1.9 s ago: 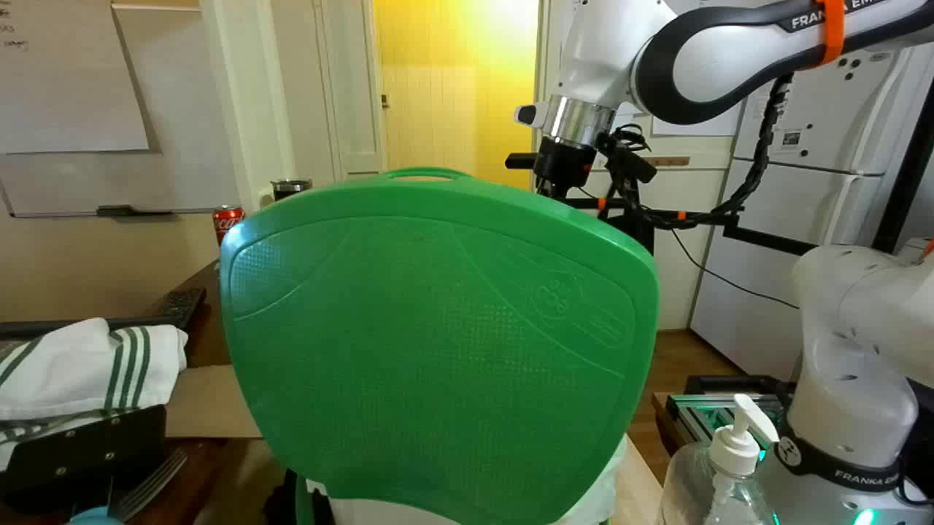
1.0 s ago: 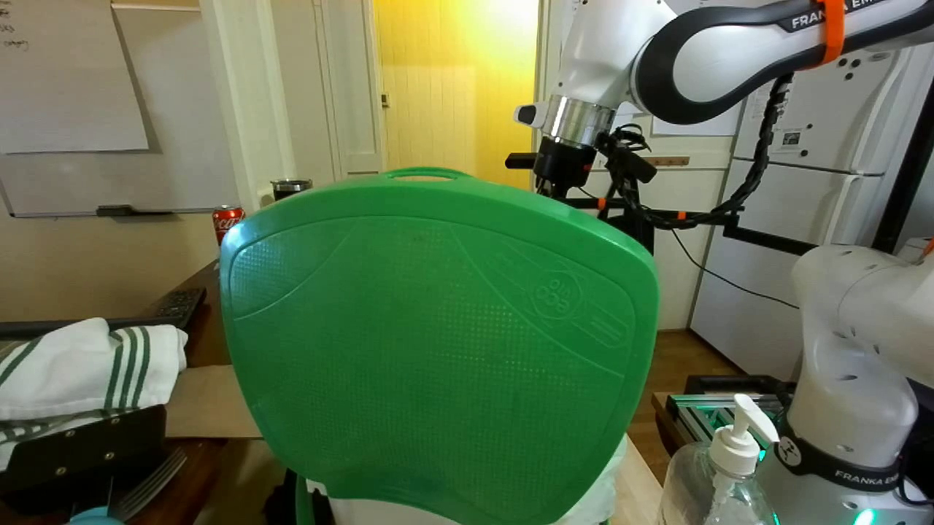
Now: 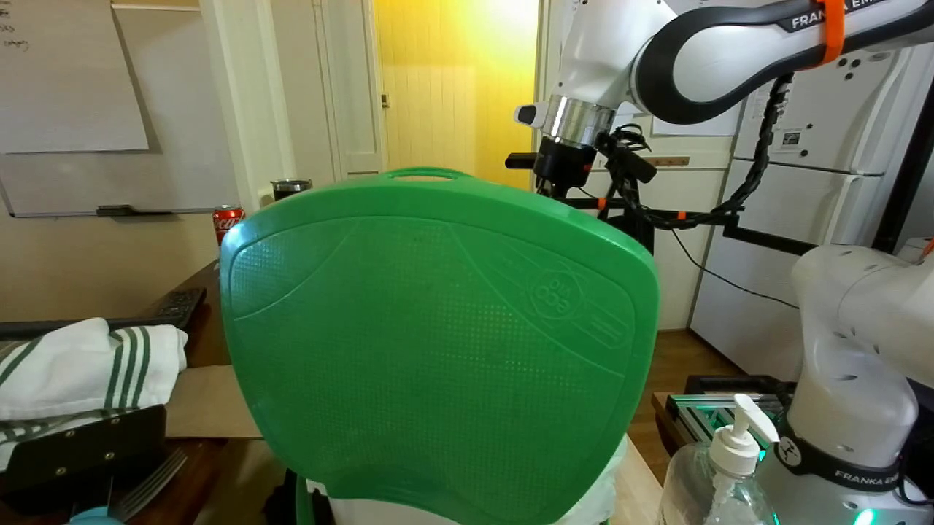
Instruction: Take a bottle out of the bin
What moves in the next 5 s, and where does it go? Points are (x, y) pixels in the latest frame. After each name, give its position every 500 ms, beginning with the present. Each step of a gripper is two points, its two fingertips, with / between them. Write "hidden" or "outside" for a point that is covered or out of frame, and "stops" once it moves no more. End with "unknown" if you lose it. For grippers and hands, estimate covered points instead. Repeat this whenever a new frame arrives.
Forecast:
gripper: (532, 241)/(537, 264) (527, 240)/(533, 264) (499, 251)/(513, 279) (477, 300)/(504, 330) (470, 354)/(514, 388) (497, 393)/(551, 431) (513, 400)/(563, 444) (515, 403)/(554, 456) (525, 423)/(545, 452) (530, 404)/(569, 455) (539, 407)/(582, 460)

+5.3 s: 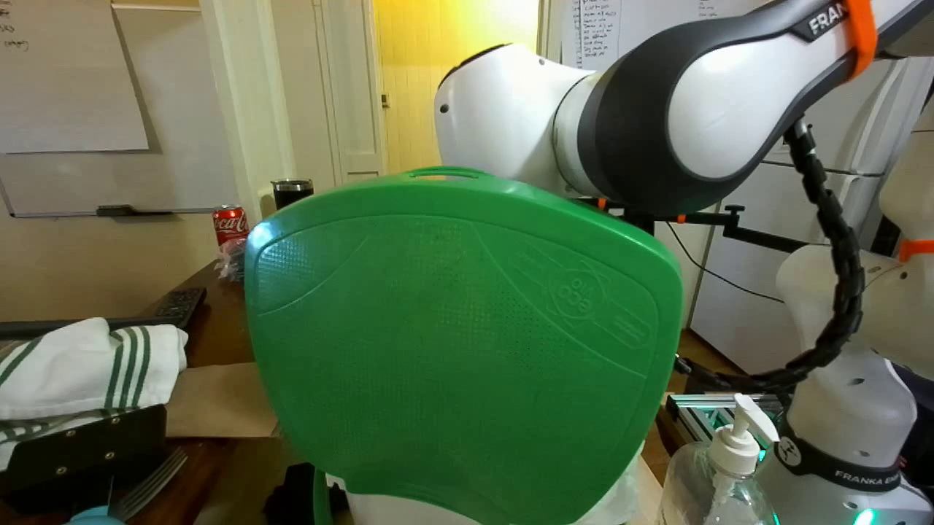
gripper: (539, 411)/(583, 465) (544, 426)/(572, 462) (544, 428)/(566, 459) (519, 397)/(536, 424) (495, 366)/(507, 388) (481, 327)/(496, 343) (479, 299)/(503, 308) (507, 265)/(542, 268) (509, 217)/(546, 220) (501, 192)/(538, 194) (502, 191)/(536, 190)

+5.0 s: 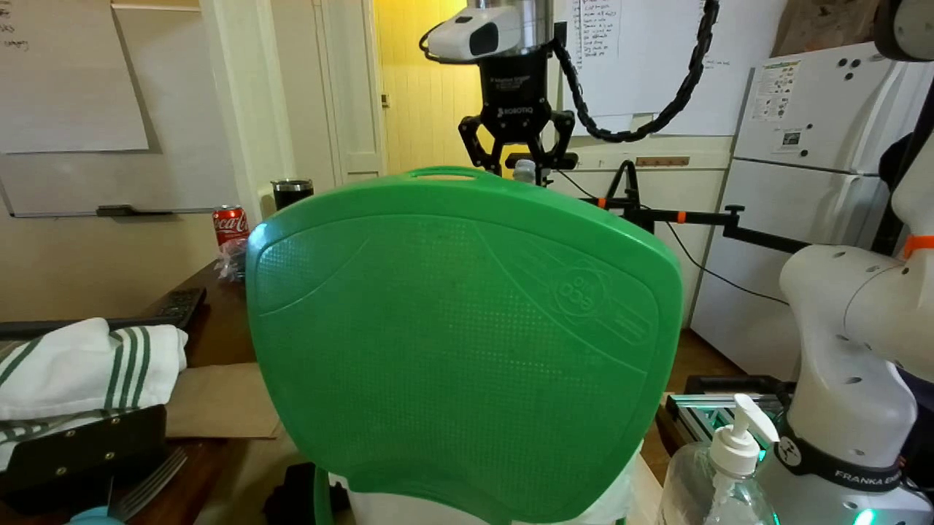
gripper: (502, 191)/(536, 190) (512, 201)/(544, 198) (536, 210)/(565, 205) (555, 222)/(582, 221) (551, 234)/(576, 238) (548, 255)/(571, 261) (547, 272)/(569, 277) (537, 276)/(559, 281) (521, 275)/(553, 281) (505, 271)/(543, 281) (491, 254)/(525, 271)

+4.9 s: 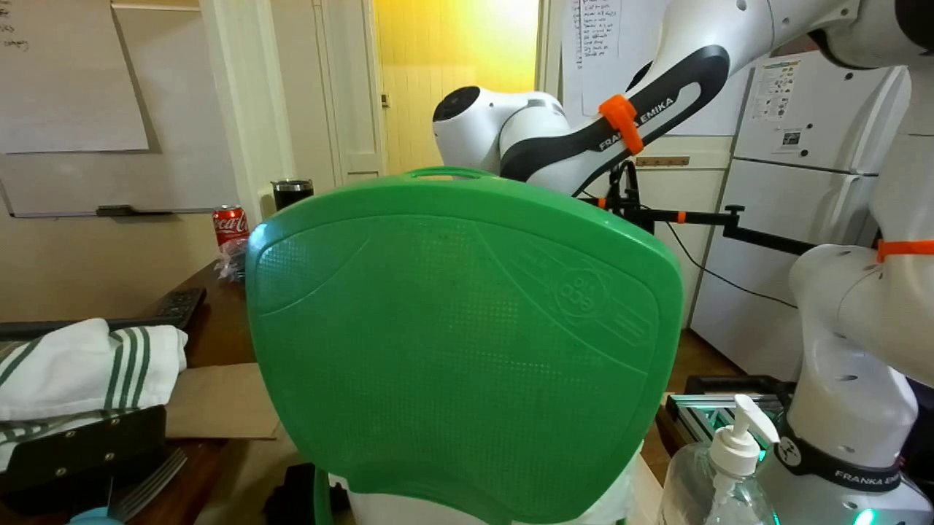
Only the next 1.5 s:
gripper: (493, 260)/(529, 274) (491, 231)/(519, 256) (510, 198)/(525, 228) (538, 188)/(538, 217)

